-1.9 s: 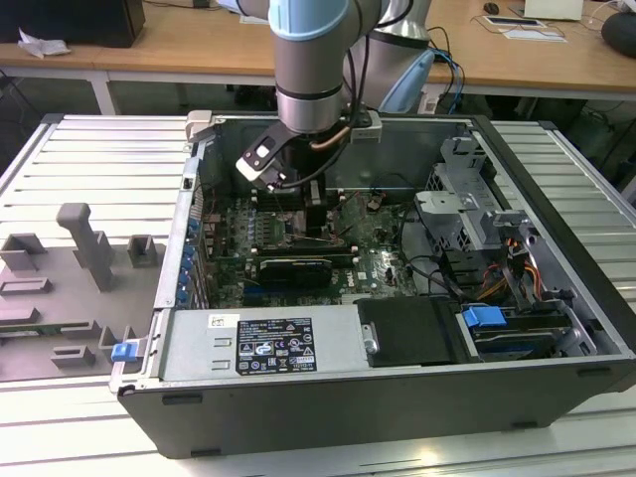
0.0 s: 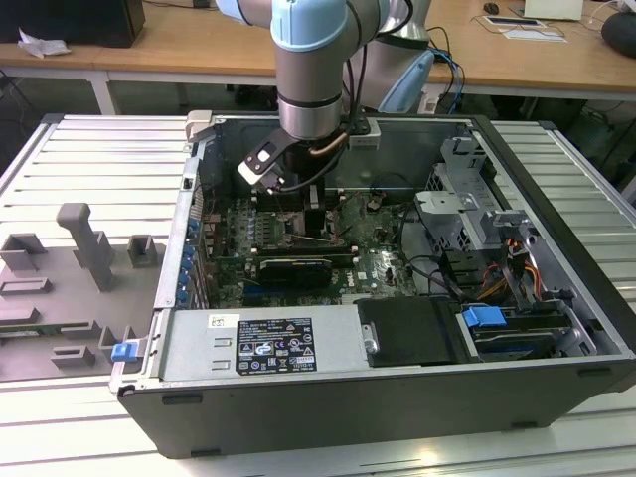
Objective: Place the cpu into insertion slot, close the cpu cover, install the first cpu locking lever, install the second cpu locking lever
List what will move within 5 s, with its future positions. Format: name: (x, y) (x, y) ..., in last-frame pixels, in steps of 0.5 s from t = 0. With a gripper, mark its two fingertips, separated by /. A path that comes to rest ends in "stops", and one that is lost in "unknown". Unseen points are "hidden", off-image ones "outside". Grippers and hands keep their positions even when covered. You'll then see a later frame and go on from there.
gripper: (313, 238)/(311, 218) (313, 240)/(311, 220) (313, 240)/(311, 220) (313, 241)/(311, 217) (313, 234)/(311, 216) (312, 225)/(312, 221) (312, 221)/(312, 220) (313, 219)/(313, 219) (313, 213)/(313, 212) (314, 206)/(314, 205) (314, 198)/(314, 198)

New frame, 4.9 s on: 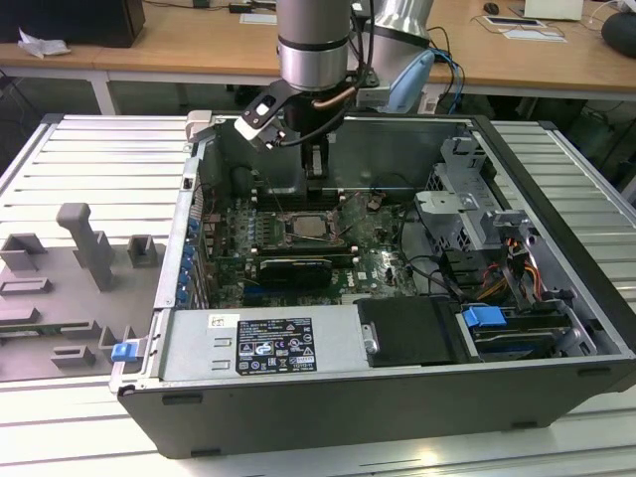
gripper: (314, 199)/(314, 199) (320, 198)/(320, 198) (333, 198)/(333, 198) (345, 198)/(345, 198) (355, 198)/(355, 197) (362, 198)/(362, 198) (366, 198)/(366, 198) (371, 199)/(371, 199) (375, 200)/(375, 200) (374, 204)/(374, 204) (369, 205)/(368, 205)

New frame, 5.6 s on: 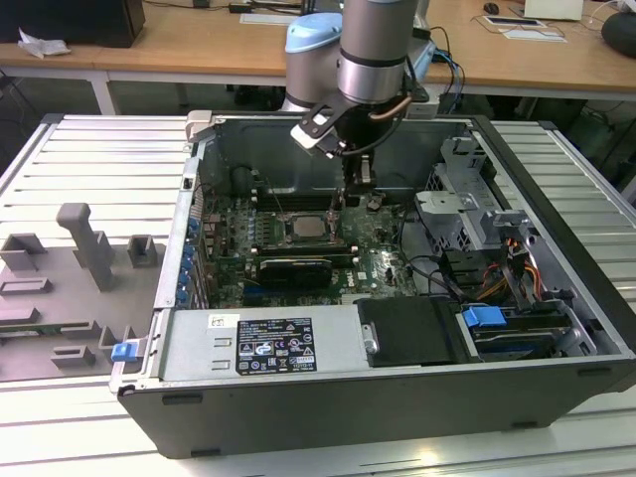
metal CPU socket cover: (333, 212) (323, 218) (312, 224) stops
gripper: (352, 206)/(352, 205) (344, 206)/(344, 206) (335, 209)/(335, 209) (323, 210)/(323, 210) (320, 210)/(320, 209) (315, 210)/(315, 210) (307, 210)/(307, 210) (304, 209)/(304, 209) (304, 202)/(304, 202) stops

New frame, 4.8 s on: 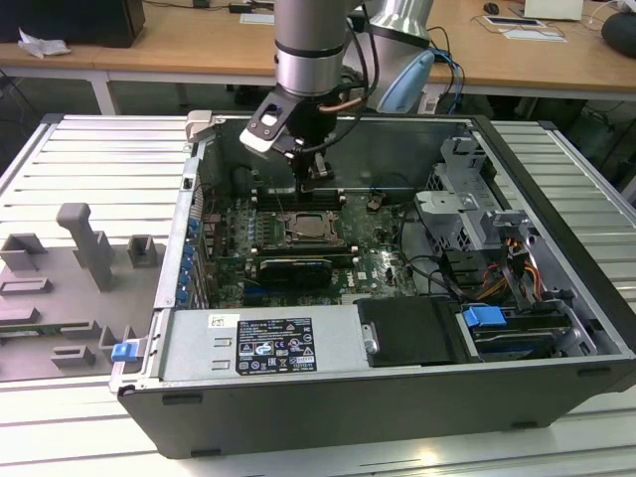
gripper: (304, 202)/(304, 201) (304, 202)/(304, 201) (304, 201)/(303, 201) (303, 201)/(303, 201) (303, 201)/(303, 201) (303, 201)/(302, 201) (302, 201)/(302, 201) (302, 201)/(302, 201) (302, 201)/(301, 201) (301, 201)/(301, 201) (291, 201)/(290, 201)

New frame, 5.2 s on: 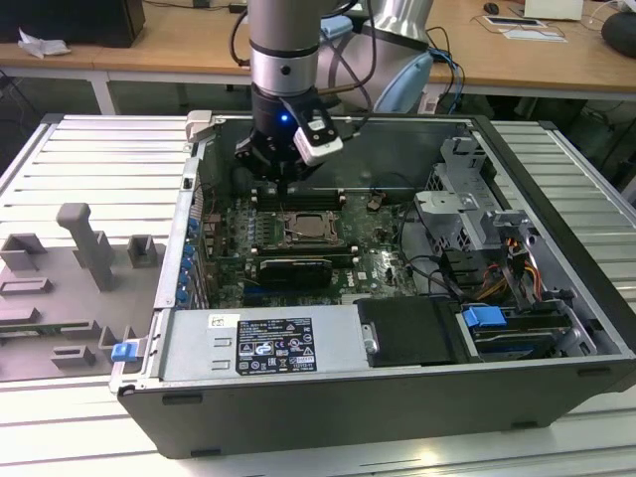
thin metal locking lever: (276, 198) (276, 198) (276, 198) (276, 198) (281, 197) (287, 196) (304, 204) stops
gripper: (283, 201)/(283, 201) (266, 200)/(266, 200) (264, 193)/(264, 193) (264, 189)/(264, 189) (271, 188)/(271, 188) (282, 188)/(282, 188) (296, 189)/(295, 189) (300, 189)/(299, 189) (301, 192)/(301, 192) (305, 194)/(305, 194) (307, 196)/(307, 196)

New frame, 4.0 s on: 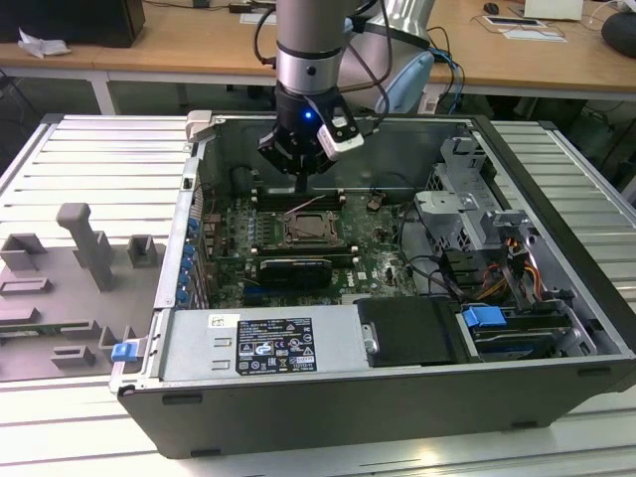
gripper: (301, 192)/(301, 192) (305, 194)/(305, 194) (307, 196)/(307, 196) (311, 198)/(310, 198) (312, 198)/(311, 198) (312, 198)/(312, 198) (313, 199)/(312, 199) (314, 200)/(314, 200) (317, 202)/(317, 202) stops

